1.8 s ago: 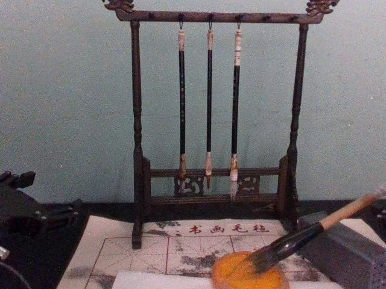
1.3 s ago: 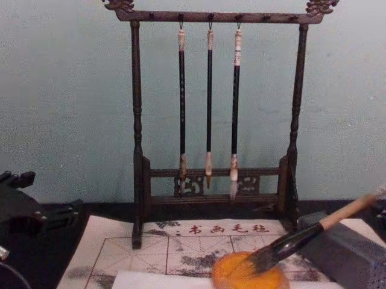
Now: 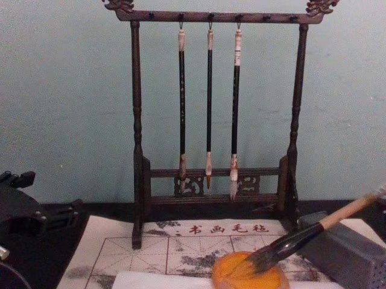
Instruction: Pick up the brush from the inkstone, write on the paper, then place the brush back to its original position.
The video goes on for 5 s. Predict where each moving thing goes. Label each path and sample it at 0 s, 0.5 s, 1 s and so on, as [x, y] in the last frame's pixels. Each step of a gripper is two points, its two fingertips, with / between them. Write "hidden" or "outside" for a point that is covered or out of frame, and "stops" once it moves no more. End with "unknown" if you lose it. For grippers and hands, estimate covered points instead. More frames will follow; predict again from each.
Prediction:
right gripper: [380, 213]/[376, 205] [379, 203]/[380, 208] [378, 193]/[383, 211] [374, 186]/[383, 212] [366, 181]/[380, 211] [362, 177]/[380, 210] [358, 174]/[377, 209] stops

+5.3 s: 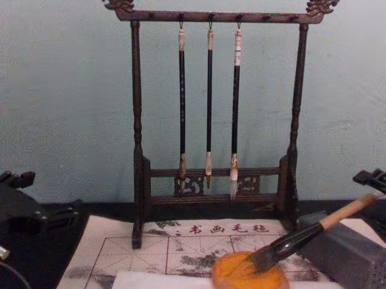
large calligraphy brush with wooden handle: [305, 236] [305, 236] [305, 235] [306, 224] [308, 213] [309, 202] [307, 217] [304, 233] [298, 251] [295, 262] [293, 269]
right gripper: [356, 178]/[375, 209] [358, 187]/[371, 206] [361, 190]/[368, 202] [365, 182]/[372, 195] [369, 173]/[375, 187] [373, 164]/[379, 179] [370, 172]/[376, 188] [364, 181]/[372, 197] [356, 192]/[366, 208] [350, 201]/[361, 217] [345, 206]/[356, 222]

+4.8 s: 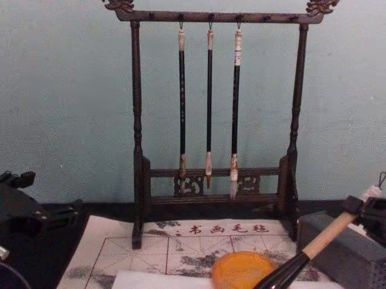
large calligraphy brush with wooden handle: [294, 267] [294, 272] [304, 271] [316, 268] [324, 265] [322, 250] [319, 246] [315, 243] [311, 231] [308, 225] [309, 225]
right gripper: [347, 204]/[358, 220] [345, 208]/[357, 225] [354, 209]/[366, 225] [367, 208]/[378, 225] [375, 207]/[385, 224] [378, 195]/[385, 211] [376, 191]/[384, 207] [373, 188]/[382, 204] [371, 178]/[379, 194] stops

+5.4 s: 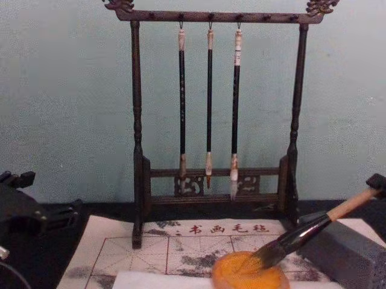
large calligraphy brush with wooden handle: [311, 228] [310, 231] [310, 235] stops
right gripper: [369, 181]/[378, 196] [368, 183]/[377, 199] [368, 188]/[376, 203] [368, 191]/[376, 205] [368, 192]/[376, 207] [367, 191]/[376, 207] [363, 184]/[378, 210] [363, 178]/[381, 212] [373, 181]/[384, 213] [379, 182]/[385, 214] outside

